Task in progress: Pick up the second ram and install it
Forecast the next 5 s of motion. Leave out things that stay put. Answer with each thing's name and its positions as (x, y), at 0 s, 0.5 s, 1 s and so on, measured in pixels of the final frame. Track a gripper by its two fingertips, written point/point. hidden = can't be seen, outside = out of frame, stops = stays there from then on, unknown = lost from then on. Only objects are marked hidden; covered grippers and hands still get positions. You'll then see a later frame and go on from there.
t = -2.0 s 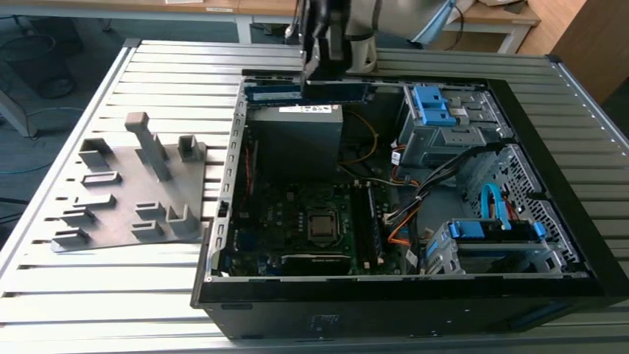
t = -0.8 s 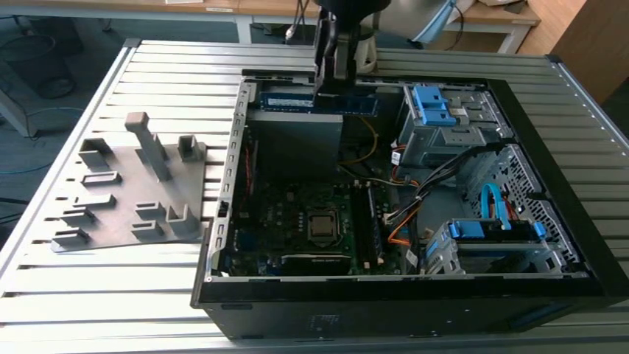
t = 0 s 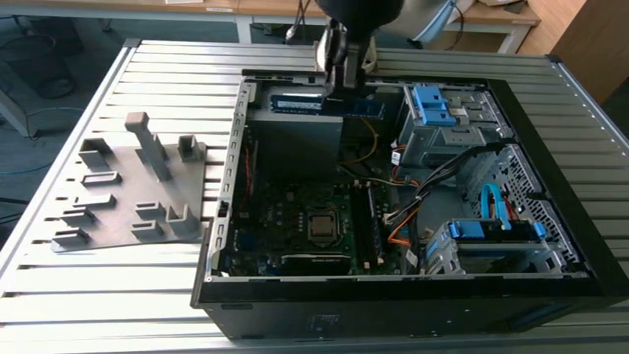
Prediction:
blue RAM stick: (327, 106) (340, 113) (341, 120) (341, 126) (340, 133) (339, 139) (338, 146) (338, 151) (337, 156) (336, 160) (335, 164)
gripper: (330, 106)/(330, 108) (342, 112)/(342, 114) (343, 118)/(343, 121) (342, 125)/(342, 128) (341, 132)/(341, 135) (341, 138)/(341, 140) (340, 143)/(340, 146) (339, 148)/(339, 151) (339, 153)/(339, 155) (338, 158)/(338, 160) (337, 162)/(337, 165)

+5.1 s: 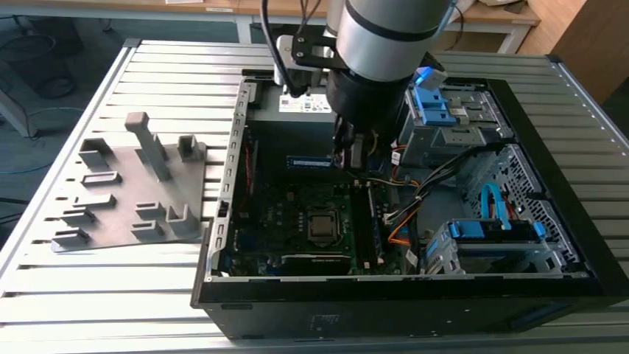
blue RAM stick: (335, 165) (335, 170) (334, 173) (335, 176) (335, 179) (335, 182) (335, 182) (335, 183) (336, 191) stops
gripper: (337, 163)/(337, 165) (336, 167)/(336, 170) (336, 171)/(336, 174) (335, 176)/(335, 178) (334, 179)/(334, 182) (334, 180)/(334, 182) (334, 180)/(334, 182) (334, 180)/(334, 183) (335, 187)/(335, 189) (336, 194)/(336, 197) (336, 194)/(336, 197)

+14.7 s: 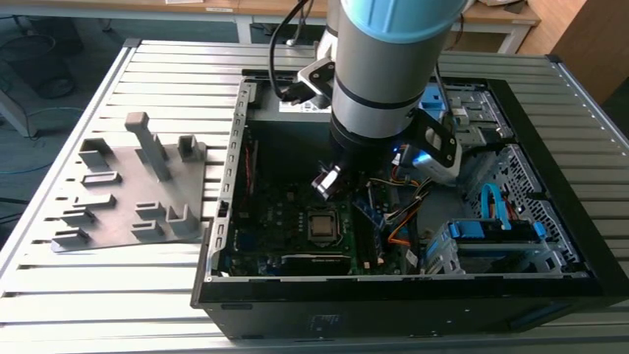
blue RAM stick: (350, 197) (351, 197) (352, 198) (353, 199) (355, 200) (356, 201) (357, 203) (358, 204) (360, 206) (362, 208) (364, 210)

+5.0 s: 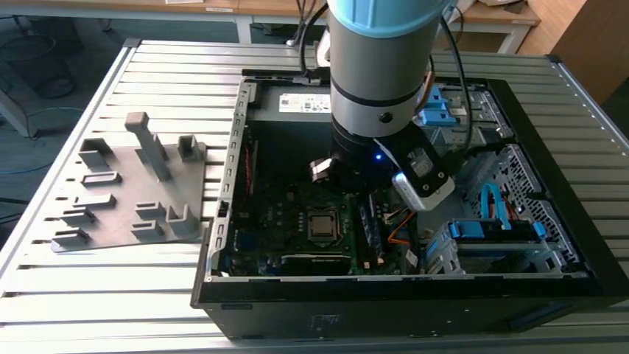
blue RAM stick: (364, 210) (364, 212) (364, 214) (362, 216) (358, 216) (349, 215) (347, 214) (348, 215) (351, 216) stops
gripper: (361, 199)/(358, 199) (362, 200)/(359, 200) (362, 202)/(360, 203) (363, 206)/(360, 206) (360, 206)/(357, 206) (349, 207)/(347, 207) (347, 207)/(344, 207) (348, 207)/(345, 207) (351, 207)/(348, 207) (355, 206)/(353, 206) (358, 208)/(355, 208)

